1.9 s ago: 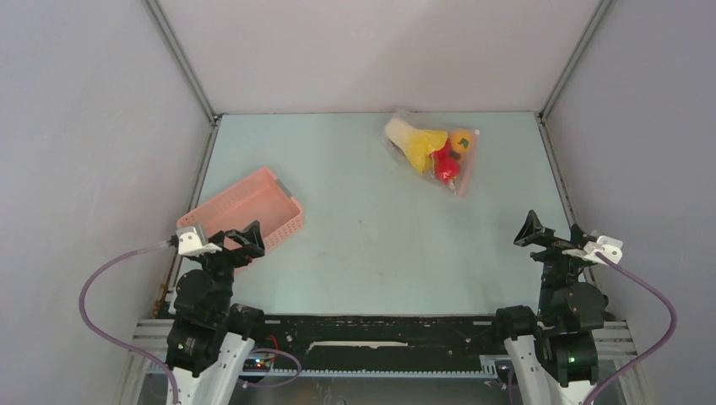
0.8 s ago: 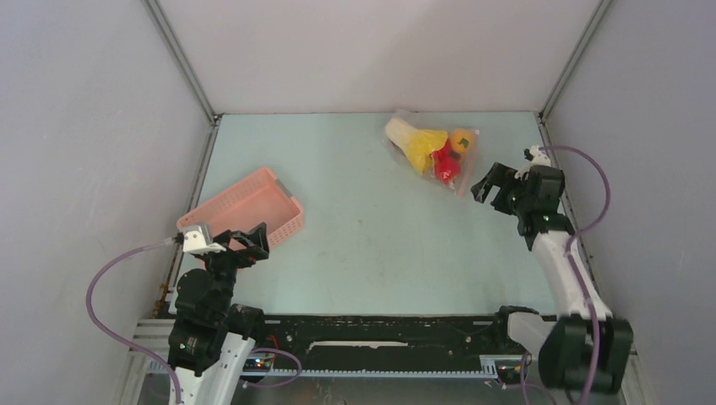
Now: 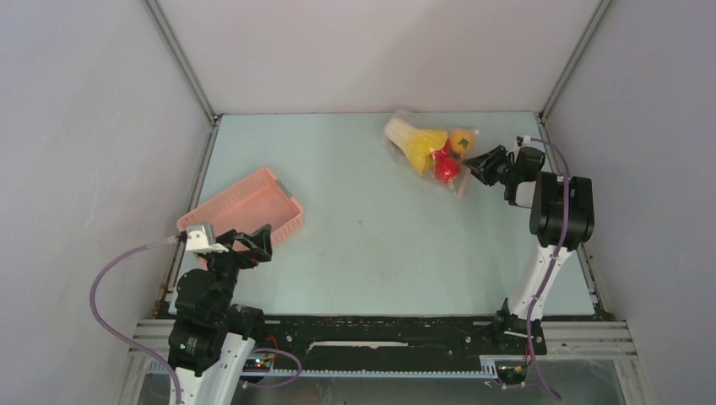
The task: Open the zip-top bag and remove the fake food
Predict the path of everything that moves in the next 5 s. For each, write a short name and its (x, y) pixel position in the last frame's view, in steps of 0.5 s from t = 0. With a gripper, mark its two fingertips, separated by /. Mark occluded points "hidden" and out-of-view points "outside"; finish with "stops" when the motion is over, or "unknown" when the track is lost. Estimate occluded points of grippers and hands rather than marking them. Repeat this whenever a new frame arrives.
clear zip-top bag of fake food: (432, 151) (430, 160) (409, 198) (400, 203) (398, 204) (398, 204) (412, 214) stops
fake orange: (461, 142) (458, 153) (431, 200) (423, 214) (422, 217) (418, 220) (394, 240) stops
robot's left gripper: (237, 229)/(267, 224) (239, 229)/(269, 224) (244, 228)/(274, 225) (260, 229)/(289, 227) (311, 230)/(337, 230) (344, 226)/(369, 226) (368, 213)/(383, 215) (357, 198)/(380, 202) (340, 231)/(360, 229) (348, 253)/(365, 250) (367, 265)/(380, 260)
robot's right gripper: (465, 161)/(468, 165) (458, 174)/(458, 174) (416, 226)/(417, 226) (389, 249)/(409, 255) (446, 202)/(469, 208) (426, 207)/(442, 214) (395, 250)/(405, 251) (391, 252)/(405, 253) (405, 260)/(416, 262) (401, 258)/(404, 259) (397, 261)/(397, 261)

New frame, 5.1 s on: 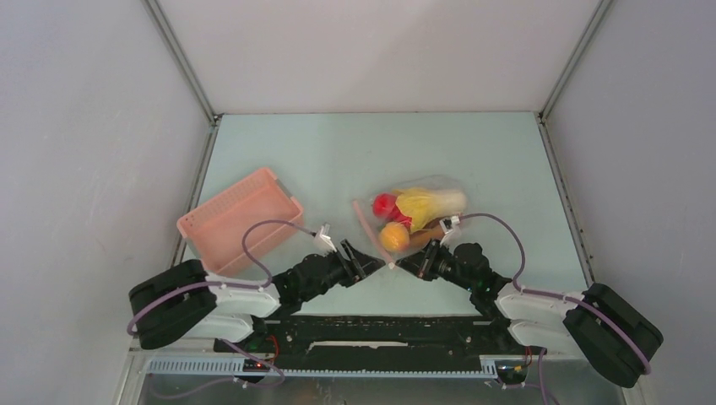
robot's left gripper: (373, 267)/(384, 262) (388, 268)/(393, 262) (394, 265)/(397, 260) (396, 262)/(397, 262) (393, 257)/(393, 256) (391, 255)/(391, 255) (392, 255)/(392, 255) (392, 254)/(393, 254) (393, 253)/(393, 252) (391, 254)/(391, 253) (382, 255)/(384, 248)
robot's right gripper: (396, 261)/(396, 261) (396, 261)/(396, 261) (397, 261)/(397, 261) (398, 263)/(398, 263) (404, 265)/(404, 265) (401, 268)/(405, 268) (389, 264)/(393, 265) (388, 262)/(388, 262) (391, 263)/(391, 263) (406, 267)/(406, 267) (414, 272)/(414, 272)

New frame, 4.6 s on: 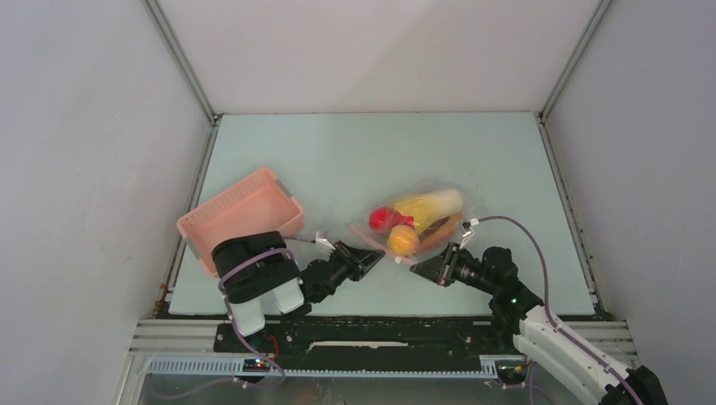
fake orange: (403, 241) (402, 243) (400, 245) (399, 245) (395, 246) (387, 244) (390, 242) (393, 241) stops
robot's left gripper: (383, 252)/(384, 251) (386, 259)/(390, 252) (394, 265)/(397, 258) (395, 260)/(395, 259) (391, 264)/(391, 264) (374, 253)/(374, 253) (382, 253)/(382, 253) (384, 254)/(385, 254) (385, 255)/(385, 254) (377, 252)/(378, 249) (373, 259)/(377, 253)
robot's right gripper: (411, 267)/(411, 267) (412, 274)/(412, 274) (403, 275)/(403, 275) (400, 274)/(400, 274) (404, 275)/(404, 275) (408, 275)/(409, 275) (391, 271)/(402, 272) (385, 261)/(389, 261) (391, 262)/(391, 262) (397, 263)/(397, 263) (396, 265)/(396, 265)

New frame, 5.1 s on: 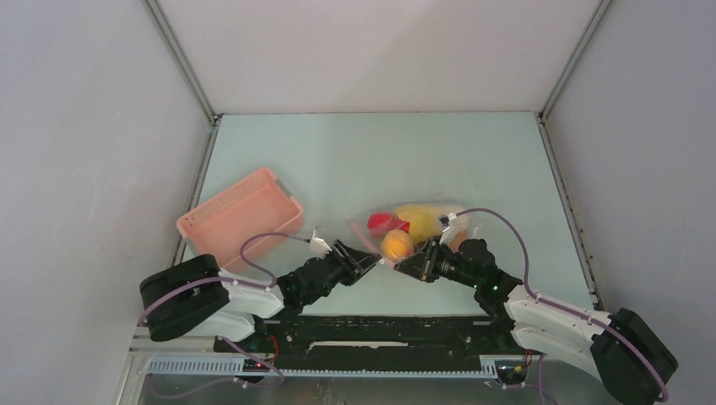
fake orange: (396, 245) (396, 244) (399, 244) (403, 243) (407, 243) (408, 244) (408, 248) (398, 259) stops
robot's left gripper: (375, 261)/(380, 256) (382, 259)/(385, 255) (385, 256)/(385, 256) (381, 250)/(381, 250) (361, 238)/(361, 238) (340, 234)/(340, 234) (321, 234)/(328, 226) (291, 227)/(310, 217) (259, 232)/(288, 228) (247, 235)/(276, 232) (246, 237)/(276, 233)
robot's right gripper: (395, 265)/(395, 265) (395, 264)/(395, 264) (396, 264)/(396, 264) (404, 262)/(404, 262) (415, 261)/(415, 261) (419, 263)/(419, 263) (419, 266)/(419, 266) (407, 264)/(425, 259) (386, 268)/(410, 244) (370, 277)/(380, 252) (377, 267)/(378, 261)

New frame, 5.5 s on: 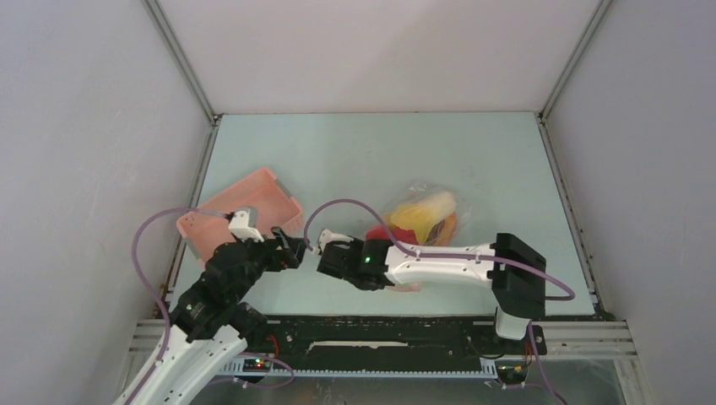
fake orange: (395, 263) (384, 273) (386, 271) (387, 270) (389, 270) (388, 268) (351, 243) (298, 209) (261, 190) (251, 197) (249, 211)
robot's left gripper: (282, 241)/(307, 240) (336, 264)/(356, 266) (355, 273)/(380, 276) (372, 265)/(395, 268) (374, 269)/(398, 271) (377, 267)/(392, 269) (351, 261)/(367, 265) (278, 210)/(296, 206) (240, 193)/(256, 184) (241, 199)/(262, 185) (242, 186)/(267, 173)
robot's right gripper: (378, 251)/(378, 251) (380, 236)/(380, 236) (381, 241)/(381, 241) (383, 244)/(383, 244) (388, 247)/(388, 247) (385, 246)/(385, 246) (393, 244)/(393, 244) stops

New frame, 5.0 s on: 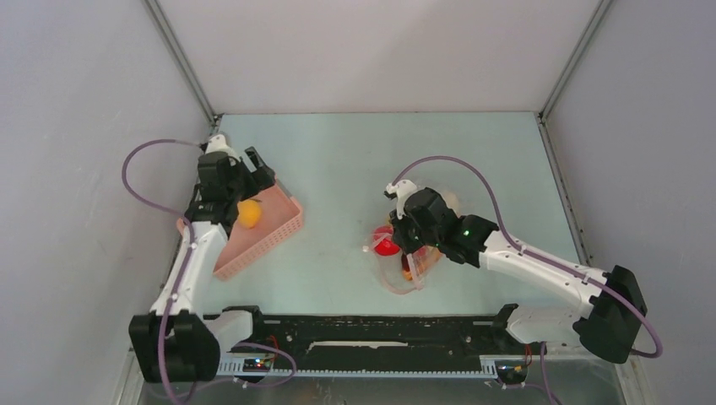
robot's left gripper: (246, 184)/(272, 172) (296, 203)/(320, 202) (355, 237)/(372, 241) (380, 239)/(393, 242) (378, 239)/(388, 239) (366, 241)/(379, 239) (377, 241)/(389, 241) (386, 239)/(401, 238) (392, 242)/(412, 241) (390, 238)/(409, 236) (394, 234)/(407, 233)
robot's right gripper: (394, 239)/(394, 239) (396, 225)/(396, 225) (395, 216)/(395, 216) (392, 216)/(392, 216) (391, 217)/(391, 217) (388, 215)/(388, 215) (382, 216)/(382, 216) (378, 221)/(378, 221) (378, 218)/(378, 218) (370, 218)/(370, 218) (363, 218)/(363, 218)

